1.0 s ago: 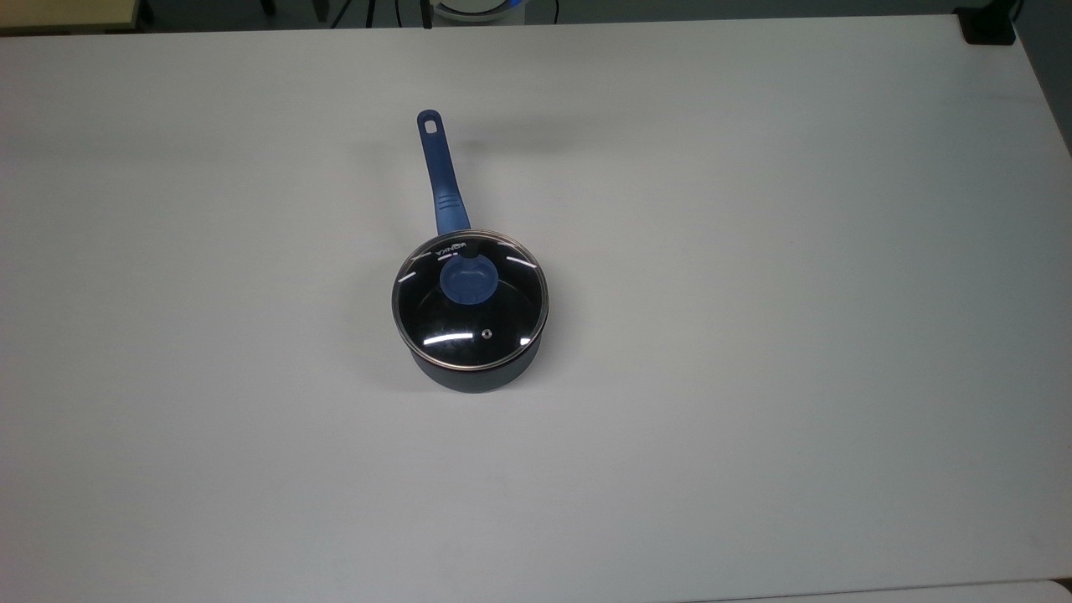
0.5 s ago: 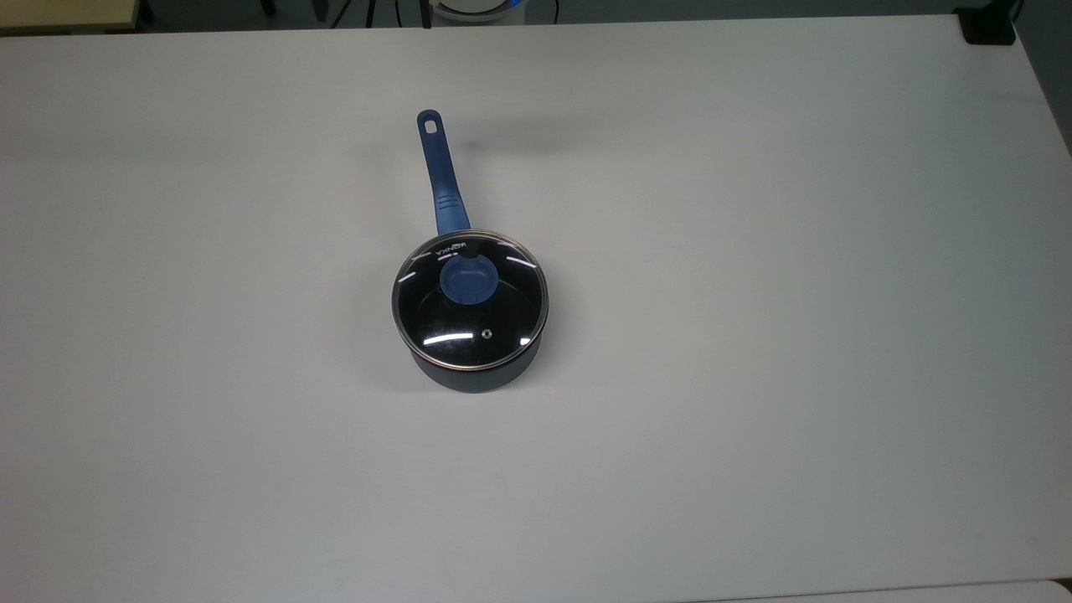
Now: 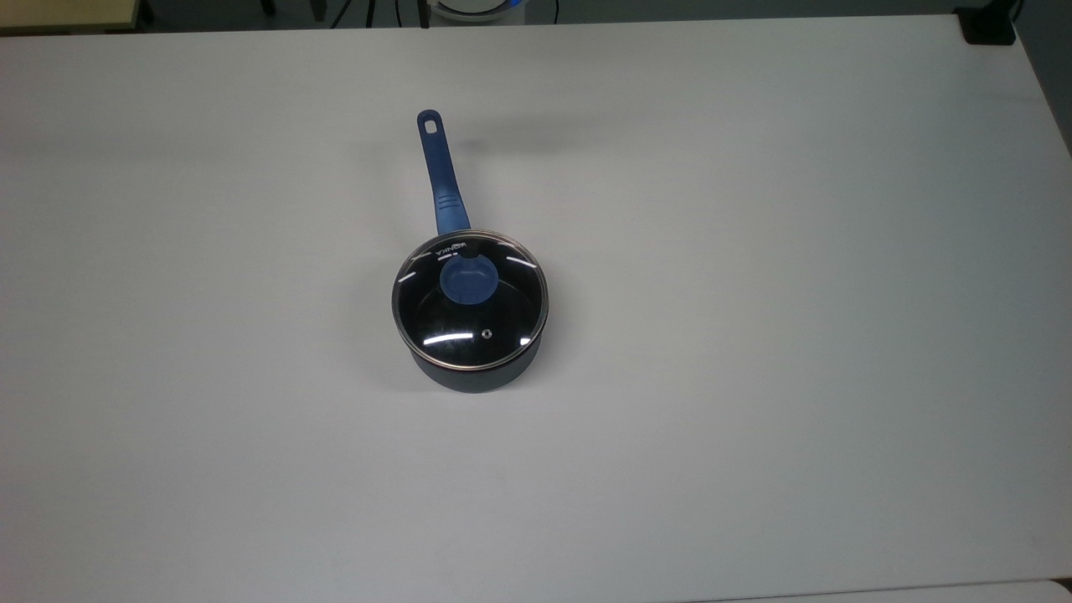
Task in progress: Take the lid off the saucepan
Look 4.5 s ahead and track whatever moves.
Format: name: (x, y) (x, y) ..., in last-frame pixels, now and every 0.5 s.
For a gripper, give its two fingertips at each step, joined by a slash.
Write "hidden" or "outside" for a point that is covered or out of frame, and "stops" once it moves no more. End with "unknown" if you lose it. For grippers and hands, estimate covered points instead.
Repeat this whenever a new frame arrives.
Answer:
glass lid with blue knob: (471, 298) (471, 298) (471, 298) (473, 300) (469, 290) (417, 224) (296, 118) (304, 166) (315, 177) (317, 179)
black two-finger gripper: outside (351, 130)/(452, 137) (408, 262)/(498, 274) (425, 288)/(505, 299) (435, 274)/(499, 282) (384, 208)/(449, 215) (258, 111)/(323, 111) (267, 155)/(329, 154) (253, 143)/(331, 140) (298, 55)/(391, 71)

